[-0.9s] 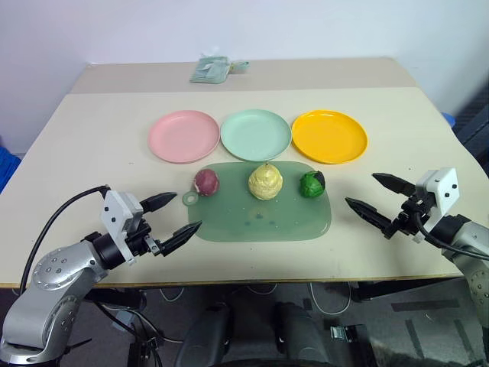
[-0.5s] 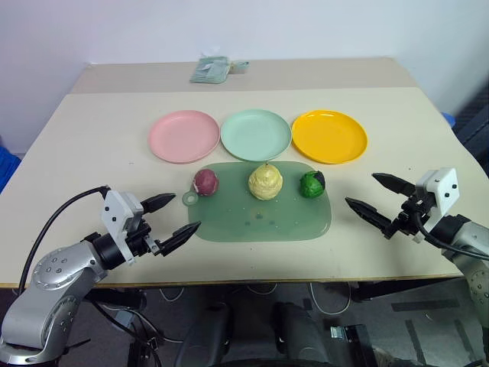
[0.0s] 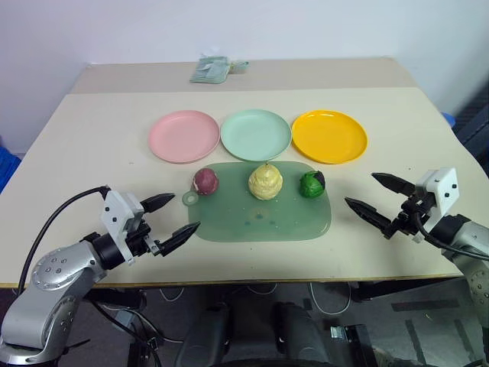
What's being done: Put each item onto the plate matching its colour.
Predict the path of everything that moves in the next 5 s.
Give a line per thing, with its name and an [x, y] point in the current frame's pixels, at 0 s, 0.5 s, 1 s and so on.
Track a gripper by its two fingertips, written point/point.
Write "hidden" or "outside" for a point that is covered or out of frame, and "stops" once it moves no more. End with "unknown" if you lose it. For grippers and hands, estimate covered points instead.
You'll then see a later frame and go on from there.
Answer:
purple round fruit: [206, 182] [206, 182] [205, 182] [199, 169] [183, 139] [177, 127] [174, 131] [174, 134] [171, 134] stops
left gripper: [175, 194]/[200, 222] [178, 176]/[206, 195] [184, 170]/[213, 181] [184, 166]/[210, 173] [171, 138]/[193, 141] [168, 132]/[190, 137] [171, 146]/[195, 162] [176, 174]/[196, 203] [161, 213]/[172, 256] [165, 215]/[176, 259] [168, 215]/[180, 259]
right gripper: [371, 174]/[344, 197] [340, 163]/[319, 197] [325, 157]/[306, 196] [326, 155]/[306, 193] [331, 149]/[308, 187] [326, 145]/[303, 182] [315, 145]/[293, 181] [304, 145]/[283, 178] [283, 152]/[266, 181] [268, 159]/[253, 186] [259, 163]/[246, 187]

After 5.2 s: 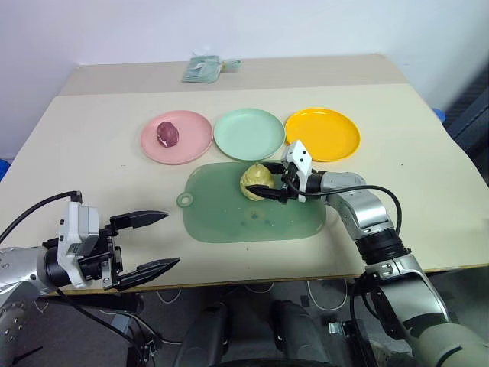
yellow pear: [257, 182] [312, 95] [318, 128] [315, 132] [315, 133] [317, 133] stops
green lime: hidden [306, 183] [301, 181] [300, 181] [301, 181] [303, 182] [305, 183] [296, 177] [262, 135] [260, 141] [268, 142]
left gripper: [169, 214]/[181, 258] [178, 208]/[193, 249] [186, 193]/[206, 233] [190, 185]/[212, 221] [194, 196]/[213, 233] [193, 200]/[210, 239] [192, 205]/[206, 245] [186, 191]/[208, 222] [177, 178]/[208, 197] [164, 174]/[199, 187] [173, 179]/[206, 199]
right gripper: [258, 164]/[245, 187] [319, 76]/[296, 96] [324, 113]/[302, 126] [325, 111]/[300, 126] [331, 106]/[305, 124] [319, 138]/[297, 155] [307, 170]/[290, 187] [300, 166]/[290, 178] [262, 125]/[254, 137] [262, 127]/[238, 139] [280, 99]/[255, 123]

